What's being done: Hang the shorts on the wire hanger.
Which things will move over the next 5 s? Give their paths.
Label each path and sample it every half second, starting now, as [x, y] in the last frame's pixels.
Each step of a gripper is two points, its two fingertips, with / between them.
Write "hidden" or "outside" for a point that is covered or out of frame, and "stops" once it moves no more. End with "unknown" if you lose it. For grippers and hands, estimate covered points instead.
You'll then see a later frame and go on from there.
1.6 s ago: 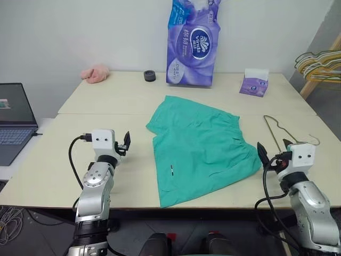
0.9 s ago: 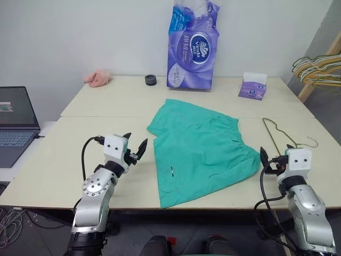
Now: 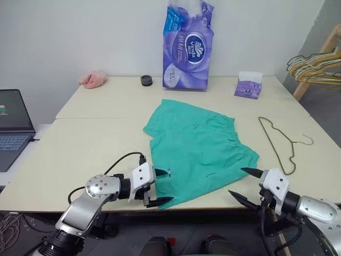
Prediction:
green shorts: [194, 151] [194, 150] [193, 148] [191, 145] [189, 146] [184, 161] [187, 173] [191, 176] [191, 176] [188, 177] [187, 177]
green wire hanger: [283, 143] [282, 143] [280, 142] [278, 141] [278, 141] [278, 141] [277, 140] [279, 141] [280, 140] [274, 139] [266, 139]
left gripper: [168, 173]/[174, 198] [169, 176]/[173, 192] [171, 180]/[172, 186] [168, 171]/[169, 173] [162, 175]/[162, 178] [149, 205]/[149, 209] [150, 220]/[150, 228] [158, 204]/[157, 226] [181, 154]/[190, 178] [192, 142]/[201, 166] [193, 142]/[201, 166]
right gripper: [229, 190]/[241, 169] [233, 189]/[243, 166] [237, 188]/[245, 163] [239, 179]/[240, 158] [236, 166]/[231, 157] [233, 182]/[231, 179] [242, 200]/[238, 195] [251, 194]/[245, 176] [260, 149]/[277, 134] [277, 157]/[293, 148] [279, 160]/[287, 155]

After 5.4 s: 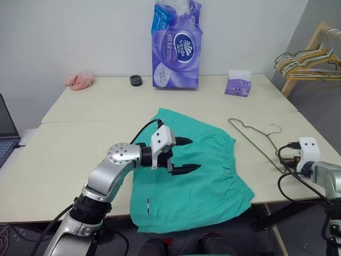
green wire hanger: [259, 140] [244, 119] [195, 131] [183, 134] [182, 135] [186, 140] [192, 145] [198, 150] [199, 150] [203, 149] [228, 147]
left gripper: [193, 141]/[201, 165] [162, 105]/[176, 119] [152, 125]/[159, 138] [158, 149]/[161, 165] [159, 159]/[161, 165] [162, 161]/[164, 165] [166, 160]/[167, 163] [168, 159]/[169, 162] [170, 157]/[171, 161] [172, 148]/[173, 156] [166, 127]/[170, 136]
right gripper: [280, 163]/[283, 159] [270, 148]/[273, 134] [234, 133]/[233, 129] [222, 129]/[220, 126] [220, 128]/[218, 125] [221, 141]/[221, 132] [222, 157]/[225, 139] [223, 171]/[228, 147] [226, 165]/[228, 159] [231, 166]/[232, 162] [252, 173]/[254, 170]

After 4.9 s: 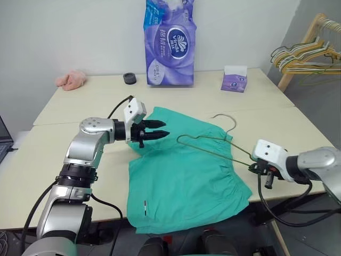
green shorts: [184, 177] [184, 177] [184, 177] [182, 176] [179, 173] [175, 170] [176, 169] [176, 169] [174, 170] stops
green wire hanger: [221, 146] [256, 155] [269, 164] [261, 161] [247, 150] [232, 141] [231, 138] [239, 141] [235, 141] [226, 143] [225, 142]
left gripper: [166, 124]/[170, 133] [166, 139]/[168, 148] [167, 143]/[169, 152] [167, 141]/[169, 151] [165, 139]/[168, 148] [163, 129]/[167, 137] [160, 121]/[165, 129] [158, 118]/[163, 126] [160, 120]/[165, 128] stops
right gripper: [248, 169]/[250, 166] [266, 191]/[268, 188] [272, 209]/[274, 206] [268, 206]/[271, 202] [260, 190]/[263, 188] [253, 174]/[255, 171] [261, 156]/[262, 153] [268, 168]/[269, 164] [263, 169]/[264, 166] [255, 168]/[256, 165] [252, 169]/[254, 166]

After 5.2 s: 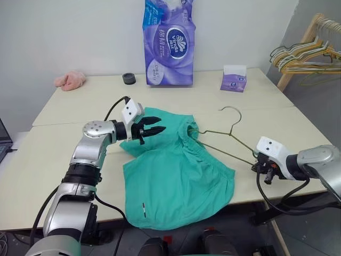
green shorts: [172, 170] [172, 169] [171, 168] [170, 167] [168, 170] [166, 172] [165, 173] [164, 173] [164, 173] [164, 173] [167, 172]
green wire hanger: [225, 141] [220, 136] [215, 128] [211, 121] [199, 136] [191, 142] [189, 141] [188, 139] [186, 137] [185, 134] [184, 132]
left gripper: [161, 119]/[166, 127] [157, 115]/[164, 125] [151, 111]/[160, 124] [144, 107]/[157, 122] [157, 119]/[158, 140] [159, 132]/[160, 155] [160, 142]/[162, 155] [162, 148]/[163, 150] [159, 148]/[160, 149] [158, 146]/[159, 148] [158, 145]/[159, 147]
right gripper: [251, 169]/[253, 166] [243, 164]/[245, 161] [236, 157]/[238, 155] [229, 150]/[231, 148] [226, 154]/[228, 152] [224, 154]/[225, 152] [224, 154]/[225, 149] [228, 160]/[232, 150] [230, 179]/[243, 163] [212, 179]/[224, 171] [212, 170]/[219, 167]

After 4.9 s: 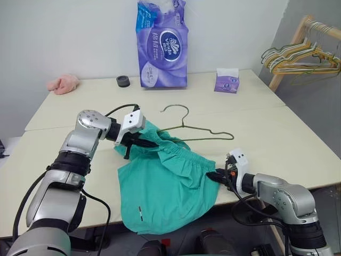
green shorts: [164, 172] [181, 171] [184, 171] [186, 171] [186, 170] [186, 170] [189, 171] [191, 172] [192, 172] [193, 173] [197, 173]
green wire hanger: [184, 132] [184, 132] [180, 138] [177, 146] [178, 148] [190, 145] [193, 148] [196, 150] [197, 152] [198, 152] [203, 152]
left gripper: [158, 145]/[159, 146] [158, 147]/[159, 149] [155, 150]/[156, 152] [151, 159]/[152, 161] [150, 158]/[151, 160] [162, 153]/[163, 154] [164, 156]/[165, 158] [168, 158]/[169, 161] [169, 160]/[170, 162] [170, 160]/[171, 162] [158, 149]/[159, 159]
right gripper: [206, 174]/[215, 170] [234, 157]/[236, 155] [238, 155]/[240, 153] [241, 150]/[243, 147] [240, 151]/[242, 147] [216, 142]/[215, 139] [223, 162]/[226, 138] [229, 169]/[238, 148] [225, 166]/[229, 153] [226, 165]/[228, 160] [231, 165]/[233, 161]

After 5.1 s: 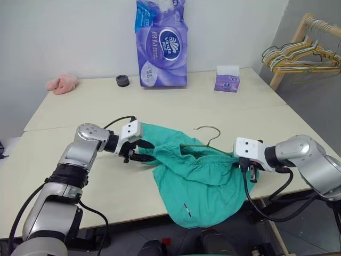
green shorts: [198, 173] [201, 174] [205, 176] [207, 176] [207, 174] [207, 174] [207, 174] [208, 175] [213, 177] [215, 178] [217, 178]
green wire hanger: [204, 153] [208, 155] [213, 157] [216, 158] [216, 155] [215, 154] [215, 154] [218, 158] [224, 160] [226, 159] [228, 157]
left gripper: [155, 147]/[156, 159] [156, 145]/[157, 153] [156, 140]/[157, 142] [159, 143]/[159, 148] [163, 147]/[163, 161] [172, 147]/[173, 161] [174, 151]/[174, 154] [175, 150]/[175, 153] [174, 150]/[174, 154] [174, 149]/[175, 155] [172, 146]/[175, 157]
right gripper: [232, 165]/[234, 162] [237, 169]/[238, 166] [241, 174]/[243, 171] [244, 174]/[246, 172] [244, 171]/[246, 168] [242, 170]/[244, 167] [242, 170]/[244, 167] [247, 174]/[248, 172] [252, 177]/[253, 175] stops

